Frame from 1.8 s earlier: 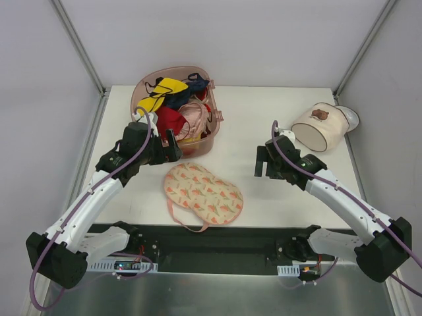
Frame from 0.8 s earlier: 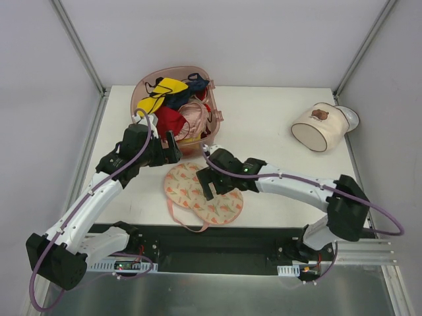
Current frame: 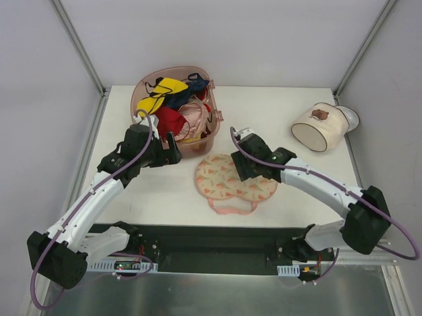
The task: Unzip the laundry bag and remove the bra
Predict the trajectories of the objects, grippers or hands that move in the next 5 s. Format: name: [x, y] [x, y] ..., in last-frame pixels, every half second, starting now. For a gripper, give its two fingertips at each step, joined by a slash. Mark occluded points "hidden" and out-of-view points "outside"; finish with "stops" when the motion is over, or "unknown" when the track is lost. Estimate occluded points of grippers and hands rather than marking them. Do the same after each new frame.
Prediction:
tulip-print mesh laundry bag: [235, 179] [239, 176] [237, 175] [230, 175] [224, 172] [226, 178] [226, 183] stops
robot's left gripper: [160, 158]/[182, 155] [163, 175]/[184, 174] [165, 178]/[186, 178] [166, 179]/[186, 178] [167, 174]/[186, 175] [169, 163]/[188, 165] [171, 165]/[190, 167] [171, 165]/[190, 167] [176, 188]/[195, 184] [189, 185]/[196, 183] [196, 177]/[197, 177]
robot's right gripper: [242, 173]/[256, 167] [233, 193]/[245, 184] [228, 189]/[228, 189] [222, 176]/[222, 176] [221, 179]/[221, 179] [227, 177]/[228, 176] [242, 166]/[259, 163] [248, 173]/[262, 174] [245, 170]/[260, 169] [244, 170]/[260, 169] [239, 165]/[254, 163]

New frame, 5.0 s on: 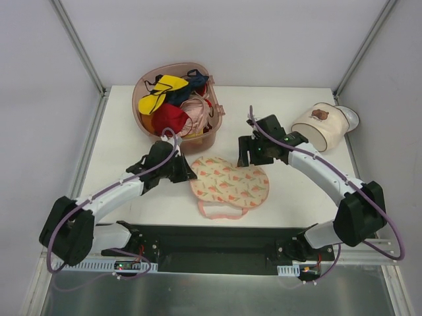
tulip-print mesh laundry bag: [229, 183] [223, 179] [222, 178] [225, 173] [232, 166] [236, 164] [236, 167] [237, 170] [241, 175] [237, 176] [234, 176]
robot's left gripper: [196, 176]/[196, 176] [192, 169]/[192, 169] [193, 171]/[194, 172] [192, 166]/[193, 167] [189, 154]/[203, 164] [192, 143]/[205, 156] [208, 134]/[218, 147] [231, 147]/[232, 148] [233, 155]/[233, 155] [224, 160]/[224, 160] [222, 161]/[222, 162]
robot's right gripper: [239, 165]/[254, 163] [221, 168]/[234, 162] [216, 161]/[227, 152] [224, 155]/[224, 155] [238, 145]/[238, 145] [239, 149]/[239, 149] [241, 152]/[241, 152] [242, 153]/[242, 153] [241, 157]/[256, 148] [239, 155]/[246, 149] [230, 165]/[236, 158]

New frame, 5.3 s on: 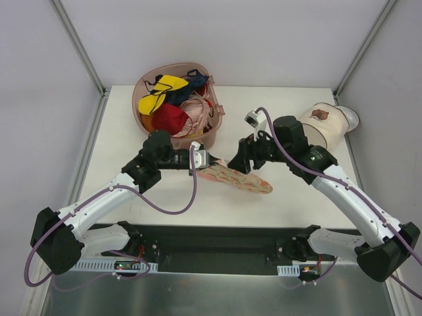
tulip-print mesh laundry bag: [234, 176] [234, 176] [235, 170] [236, 164] [231, 170] [231, 172] [231, 172] [232, 172] [233, 172] [237, 170] [243, 167]
robot's left gripper: [222, 161]/[222, 162] [222, 160]/[222, 161] [221, 159]/[221, 160] [213, 141]/[219, 162] [209, 137]/[215, 146] [217, 147]/[221, 148] [224, 155]/[228, 156] [225, 156]/[228, 156] [226, 159]/[229, 159] [225, 161]/[229, 161] [225, 162]/[228, 162]
robot's right gripper: [228, 165]/[238, 156] [227, 173]/[235, 162] [227, 164]/[228, 164] [230, 160]/[230, 160] [234, 163]/[234, 163] [234, 163]/[235, 163] [233, 162]/[233, 162] [234, 162]/[234, 161] [235, 161]/[235, 161] [234, 161]/[234, 161] [238, 158]/[238, 158]

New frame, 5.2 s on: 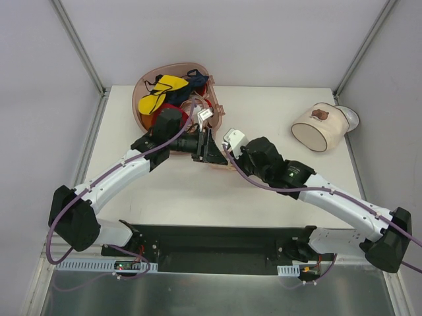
tulip-print mesh laundry bag: [245, 166] [246, 164] [247, 163] [247, 163] [248, 162] [248, 159] [246, 160] [235, 167] [221, 171] [220, 173] [210, 170]
robot's left gripper: [225, 162]/[228, 162] [223, 163]/[227, 160] [229, 156]/[232, 153] [231, 156]/[232, 154] [231, 156]/[231, 156] [211, 151]/[211, 151] [207, 154]/[207, 154] [204, 145]/[204, 145] [204, 145]/[204, 145] [191, 139]/[191, 139] [189, 140]/[189, 139]
robot's right gripper: [238, 157]/[238, 157] [237, 156]/[237, 156] [238, 156]/[238, 156] [238, 156]/[238, 156] [240, 154]/[240, 154] [253, 149]/[253, 148] [252, 148]/[253, 148] [232, 156]/[242, 145] [227, 156]/[227, 156] [241, 150]/[241, 150] [233, 158]/[245, 146]

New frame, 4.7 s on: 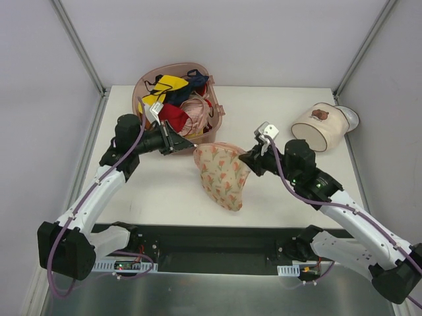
tulip-print mesh laundry bag: [222, 174] [205, 169] [201, 169] [201, 170] [206, 169] [208, 165] [213, 159] [229, 155] [240, 155] [275, 139] [239, 166]
robot's left gripper: [192, 142]/[192, 142] [191, 140]/[191, 140] [193, 138]/[193, 138] [199, 140]/[200, 140] [201, 140]/[201, 140] [201, 141]/[201, 141] [191, 144]/[192, 144] [181, 145]/[181, 144] [182, 165]/[182, 165] [182, 173]/[182, 172] [195, 140]/[202, 141]
robot's right gripper: [240, 156]/[241, 155] [228, 153]/[243, 132] [210, 157]/[219, 132] [208, 151]/[210, 124] [214, 155]/[214, 140] [216, 148]/[216, 148] [234, 145]/[234, 145] [263, 137]/[263, 137] [272, 136]/[272, 136] [269, 132]/[269, 132] [248, 154]/[248, 153]

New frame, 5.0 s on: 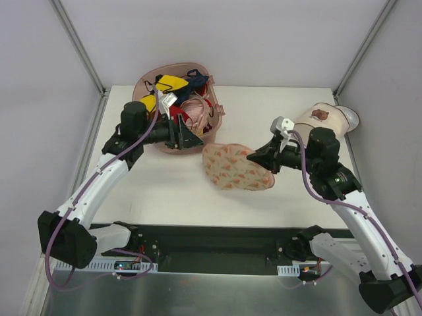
tulip-print mesh laundry bag: [236, 168] [235, 196] [233, 182] [223, 165] [217, 165] [221, 174] [223, 176] [223, 177] [222, 179] [222, 176] [229, 175]
robot's left gripper: [196, 140]/[203, 141] [224, 148]/[227, 153] [232, 164]/[232, 168] [226, 150]/[226, 150] [217, 136]/[217, 136] [238, 155]/[238, 155] [241, 155]/[241, 155] [240, 155]/[240, 155] [237, 154]/[241, 155] [209, 145]/[213, 145] [224, 167]/[227, 167]
robot's right gripper: [247, 156]/[247, 155] [249, 177]/[249, 177] [248, 165]/[248, 165] [240, 142]/[255, 126] [250, 117]/[271, 116] [256, 131]/[278, 136] [240, 140]/[258, 153] [238, 139]/[251, 150] [243, 148]/[243, 148] [233, 146]/[233, 146] [235, 147]/[235, 147]

